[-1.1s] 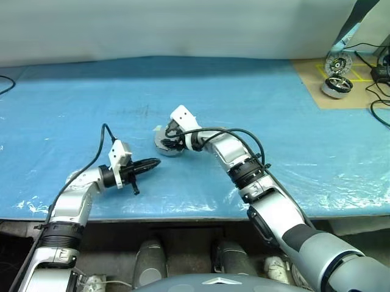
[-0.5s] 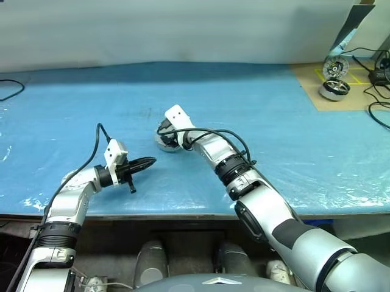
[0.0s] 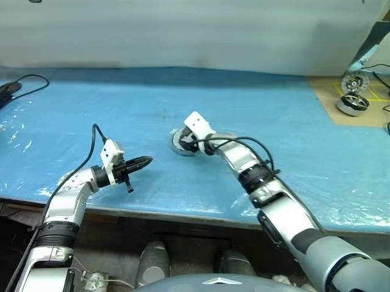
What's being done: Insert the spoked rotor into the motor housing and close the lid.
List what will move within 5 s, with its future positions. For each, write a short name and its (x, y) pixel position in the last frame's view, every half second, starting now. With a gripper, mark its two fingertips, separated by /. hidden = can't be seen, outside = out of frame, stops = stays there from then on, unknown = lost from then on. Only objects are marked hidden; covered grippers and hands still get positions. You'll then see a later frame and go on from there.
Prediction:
round silver motor housing with lid: (186, 141) (212, 155) (214, 162) (205, 160) (203, 159) (202, 160) (203, 162) (207, 161) (209, 160) (209, 159) (205, 156)
left gripper: (152, 158)/(151, 160) (153, 157)/(152, 159) (154, 157)/(153, 158) (155, 156)/(154, 158) (165, 154)/(163, 156) (180, 150)/(179, 152) (193, 154)/(191, 156) (197, 158)/(196, 161) (199, 160)/(198, 162) stops
right gripper: (179, 142)/(185, 129) (207, 158)/(215, 142) (209, 163)/(218, 148) (198, 160)/(208, 146) (195, 160)/(205, 145) (195, 164)/(204, 147) (195, 166)/(204, 148) (196, 166)/(207, 147) (205, 155)/(217, 139) (211, 163)/(220, 156) (207, 166)/(212, 168)

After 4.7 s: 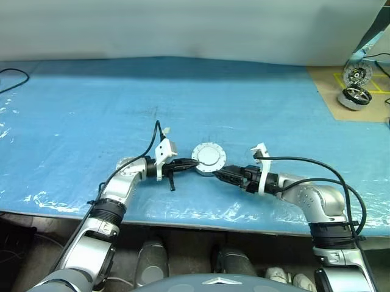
round silver motor housing with lid: (208, 159) (203, 154) (200, 151) (196, 143) (195, 114) (185, 119) (183, 120) (186, 122) (186, 119) (160, 116) (154, 125)
left gripper: (199, 162)/(198, 164) (199, 161)/(198, 163) (198, 159)/(197, 161) (191, 149)/(190, 152) (161, 115)/(160, 120) (163, 119)/(164, 126) (179, 121)/(176, 133) (189, 113)/(184, 126) (190, 110)/(185, 123) (162, 108)/(160, 120) (157, 117)/(155, 128)
right gripper: (213, 173)/(218, 171) (203, 162)/(208, 166) (202, 159)/(205, 164) (201, 153)/(204, 158) (201, 125)/(204, 131) (193, 129)/(196, 136) (191, 130)/(196, 137) (193, 131)/(197, 139) (193, 126)/(198, 135) (197, 132)/(200, 137) (194, 136)/(197, 141)

